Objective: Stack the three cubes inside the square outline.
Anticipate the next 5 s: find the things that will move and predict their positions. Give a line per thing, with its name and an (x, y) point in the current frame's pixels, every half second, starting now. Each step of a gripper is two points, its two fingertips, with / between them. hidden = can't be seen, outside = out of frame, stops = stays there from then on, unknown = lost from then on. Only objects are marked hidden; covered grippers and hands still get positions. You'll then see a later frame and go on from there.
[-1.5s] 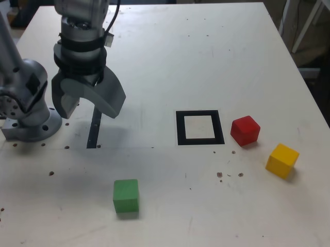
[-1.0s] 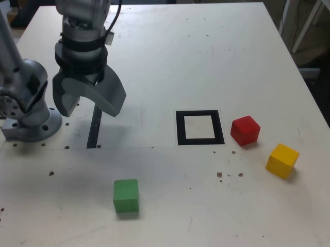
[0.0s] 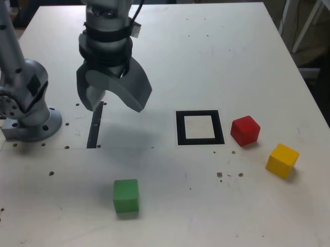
red cube: (245, 131) (245, 131) (245, 131) (245, 131) (245, 131) (245, 131) (244, 130) (241, 128) (226, 115) (203, 106) (196, 109)
gripper: (143, 120)/(99, 104) (185, 123)/(141, 101) (211, 129)/(176, 96) (240, 142)/(210, 104) (247, 145)/(220, 110) (251, 150)/(226, 119) (243, 144)/(230, 128) (240, 146)/(230, 133) (231, 126)/(217, 116) (206, 118)/(189, 112) (204, 122)/(187, 119)

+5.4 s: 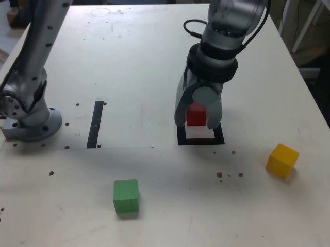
red cube: (196, 113) (197, 121) (196, 117) stops
yellow cube: (282, 161) (282, 161) (282, 161) (282, 161) (282, 161) (282, 161) (282, 162) (282, 162) (281, 164) (274, 161) (233, 130)
gripper: (203, 126)/(187, 122) (224, 137)/(185, 126) (223, 124)/(180, 113) (247, 104)/(200, 93) (285, 129)/(240, 101) (304, 166)/(260, 130) (309, 198)/(264, 162) (291, 192)/(263, 171) (279, 177)/(268, 169) (274, 177)/(264, 170) (230, 145)/(220, 138)

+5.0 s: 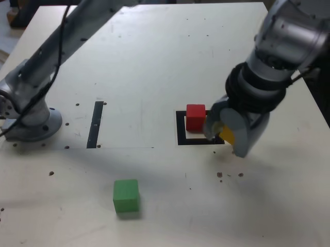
yellow cube: (233, 130) (192, 81) (191, 72) (194, 84) (197, 97) (197, 101) (197, 104) stops
gripper: (230, 145)/(220, 138) (195, 95)/(182, 90) (196, 88)/(183, 86) (204, 106)/(191, 104) (200, 111)/(188, 109) (200, 116)/(188, 114) (229, 121)/(183, 113) (230, 104)/(181, 98) (182, 114)/(132, 97) (149, 146)/(94, 132) (151, 180)/(96, 168)

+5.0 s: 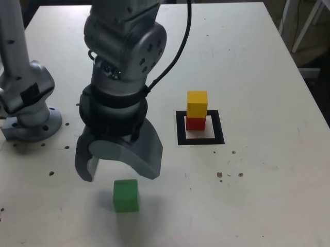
green cube: (126, 196) (126, 196) (126, 197) (127, 201) (128, 188) (133, 144) (146, 100) (174, 86) (192, 84) (198, 86) (199, 85)
gripper: (151, 180)/(96, 168) (149, 200)/(98, 187) (146, 218)/(103, 206) (124, 219)/(111, 216) (125, 215)/(112, 212) (136, 171)/(123, 167) (145, 119)/(132, 115) (174, 103)/(162, 99) (195, 106)/(183, 102) (197, 108)/(186, 104) (199, 106)/(188, 102)

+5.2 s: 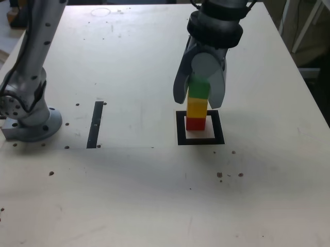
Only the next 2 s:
gripper: (199, 106)/(188, 102) (227, 115)/(181, 100) (223, 92)/(174, 79) (152, 75)/(103, 61) (127, 98)/(80, 87)

